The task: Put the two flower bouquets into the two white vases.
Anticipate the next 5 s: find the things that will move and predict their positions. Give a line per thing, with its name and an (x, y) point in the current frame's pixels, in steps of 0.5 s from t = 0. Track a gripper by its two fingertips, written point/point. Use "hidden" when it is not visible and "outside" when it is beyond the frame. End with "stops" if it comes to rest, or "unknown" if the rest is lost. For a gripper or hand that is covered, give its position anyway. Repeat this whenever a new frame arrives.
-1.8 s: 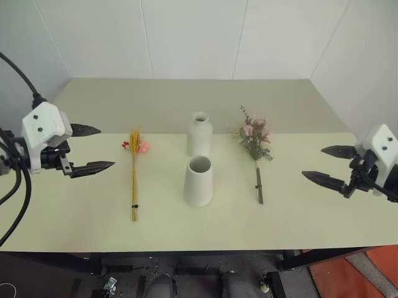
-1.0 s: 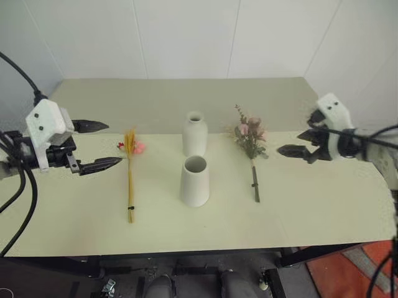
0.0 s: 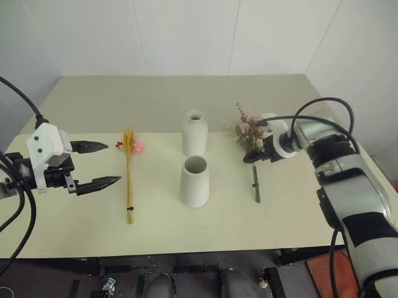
pink rose bouquet: (251, 146) (247, 147) (247, 90) (238, 61) (228, 32) (210, 43) (195, 55) (187, 63) (185, 69) (188, 76) (193, 79)
yellow wheat bouquet: (129, 170) (128, 170) (123, 172) (119, 173) (116, 174) (115, 175) (115, 175) (115, 175) (116, 175) (120, 173) (125, 171)
left gripper: (122, 178)/(109, 147) (123, 177)/(109, 147) (121, 178)/(108, 147) (111, 178)/(95, 148) (100, 178)/(82, 149) (98, 180)/(79, 152) (99, 179)/(78, 150) (100, 179)/(79, 151) (99, 177)/(79, 149) (101, 175)/(80, 149) (121, 160)/(107, 148)
right gripper: (244, 160)/(259, 153) (248, 162)/(256, 155) (243, 114)/(249, 110) (228, 78)/(234, 77) (212, 42)/(218, 43) (196, 58)/(202, 59) (184, 78)/(190, 78) (175, 84)/(184, 83) (170, 92)/(187, 87) (187, 101)/(207, 92) (231, 115)/(248, 99)

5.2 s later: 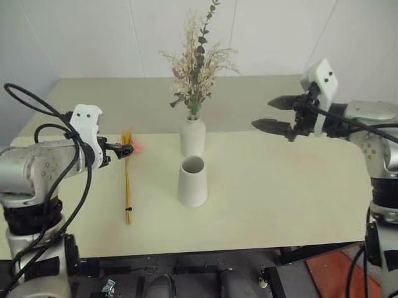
pink rose bouquet: (196, 78) (203, 78) (204, 78) (205, 78) (210, 78) (206, 79) stops
yellow wheat bouquet: (127, 170) (132, 168) (134, 168) (135, 160) (114, 52) (164, 34) (190, 61) (197, 93) (205, 124) (198, 125) (190, 124)
left gripper: (133, 149)/(124, 147) (147, 165)/(132, 161) (148, 169)/(132, 166) (137, 161)/(132, 160) (125, 66)/(121, 65) (173, 41)/(167, 42) (198, 80)/(192, 76) (201, 113)/(196, 100) (205, 145)/(200, 125) (148, 166)/(140, 137) (86, 174)/(72, 141)
right gripper: (251, 123)/(267, 103) (257, 133)/(272, 115) (261, 134)/(278, 117) (262, 135)/(280, 119) (281, 145)/(298, 124) (304, 177)/(315, 148) (307, 179)/(320, 151) (306, 177)/(320, 149) (306, 175)/(321, 147) (315, 173)/(329, 146) (326, 172)/(338, 146)

